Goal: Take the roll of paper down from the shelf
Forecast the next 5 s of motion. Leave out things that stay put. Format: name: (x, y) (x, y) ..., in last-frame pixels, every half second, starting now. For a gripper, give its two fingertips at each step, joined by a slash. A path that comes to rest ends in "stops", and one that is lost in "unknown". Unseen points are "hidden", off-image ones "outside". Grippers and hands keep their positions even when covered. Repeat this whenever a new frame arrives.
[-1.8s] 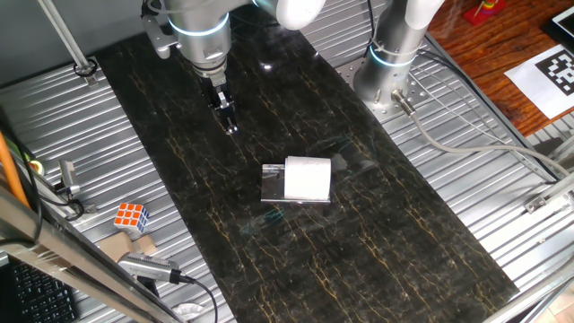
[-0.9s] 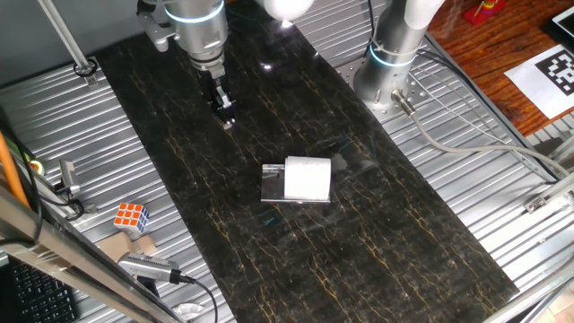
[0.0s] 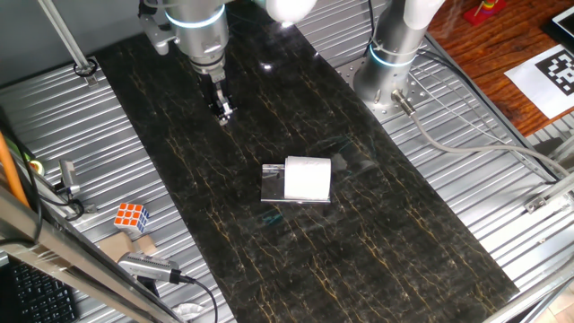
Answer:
gripper: (222, 124)/(222, 124) (222, 124)/(222, 124) (221, 125)/(221, 125) (221, 125)/(221, 125) (222, 124)/(222, 124) (239, 130)/(239, 130) (273, 154)/(273, 154) (278, 157)/(278, 157) stops

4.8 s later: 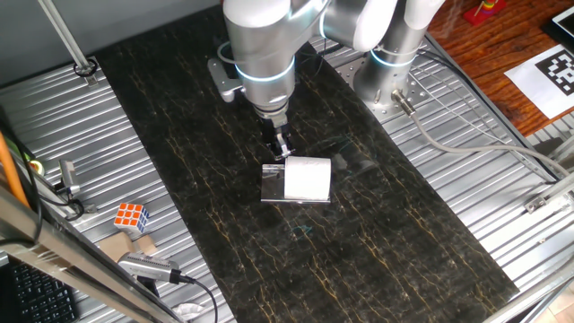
gripper: (278, 157)/(278, 157) (278, 157)/(278, 157) (278, 157)/(278, 157) (278, 157)/(278, 157) (280, 158)/(280, 158) (302, 167)/(300, 168) (315, 169)/(304, 180) (316, 159)/(302, 184) (313, 156)/(303, 181) stops

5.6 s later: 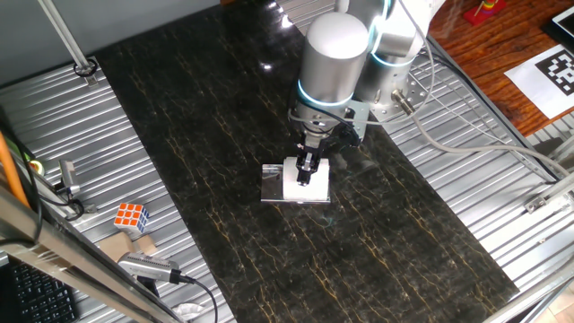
white paper roll: (306, 179) (303, 179) (300, 179) (295, 178) (288, 174) (280, 170) (277, 168) (277, 169) (279, 170) (283, 170) (284, 169)
gripper: (309, 164)/(304, 184) (309, 165)/(304, 181) (303, 166)/(298, 181) (297, 164)/(294, 177) (290, 161)/(287, 174) (278, 154)/(275, 167) (277, 155)/(274, 166) (279, 155)/(276, 166) (281, 157)/(278, 168) stops

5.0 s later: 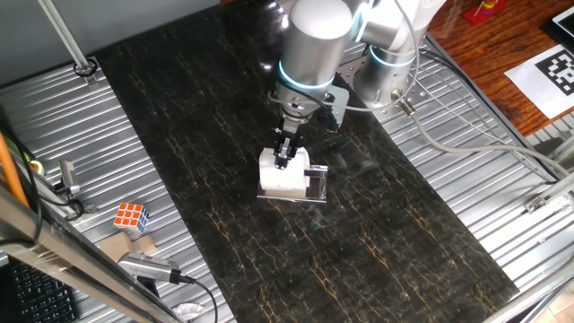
white paper roll: (284, 169) (291, 170) (297, 171) (307, 173) (310, 175) (313, 175) (315, 177) (315, 177) (316, 177) (315, 180) (314, 187)
metal paper holder shelf: (292, 182) (292, 182) (292, 182) (293, 182) (295, 182) (299, 184) (304, 188) stops
gripper: (285, 157)/(281, 168) (286, 156)/(282, 167) (299, 158)/(294, 169) (314, 161)/(309, 171) (317, 162)/(313, 171) (320, 162)/(315, 171) (319, 164)/(315, 172) (320, 163)/(315, 172) (320, 164)/(315, 172) (320, 164)/(315, 172) (319, 177)/(315, 184)

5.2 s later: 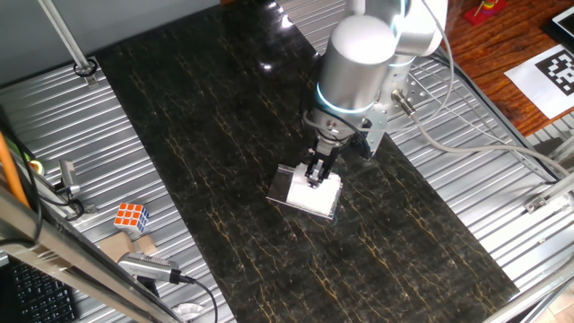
white paper roll: (314, 189) (310, 186) (306, 182) (302, 179) (296, 175) (291, 171) (287, 170) (285, 169) (283, 168) (278, 166) (274, 164)
gripper: (319, 178)/(315, 185) (317, 169)/(314, 176) (313, 173)/(310, 180) (307, 166)/(304, 173) (298, 165)/(295, 172) (294, 159)/(291, 166) (290, 160)/(287, 166) (290, 158)/(287, 165) (284, 156)/(282, 163) (280, 154)/(277, 160) (278, 154)/(276, 161)

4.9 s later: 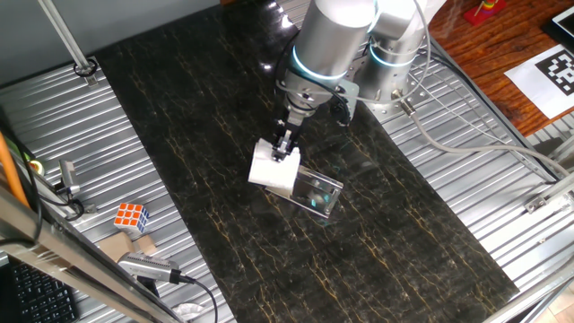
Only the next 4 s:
white paper roll: (274, 164) (270, 165) (266, 166) (262, 168) (259, 170) (258, 171) (260, 180) (265, 191) (267, 204)
gripper: (278, 154)/(276, 161) (277, 154)/(275, 161) (273, 155)/(272, 163) (266, 157)/(266, 163) (264, 158)/(263, 164) (264, 159)/(260, 165) (265, 167)/(258, 171) (267, 179)/(259, 180) (273, 189)/(257, 189)

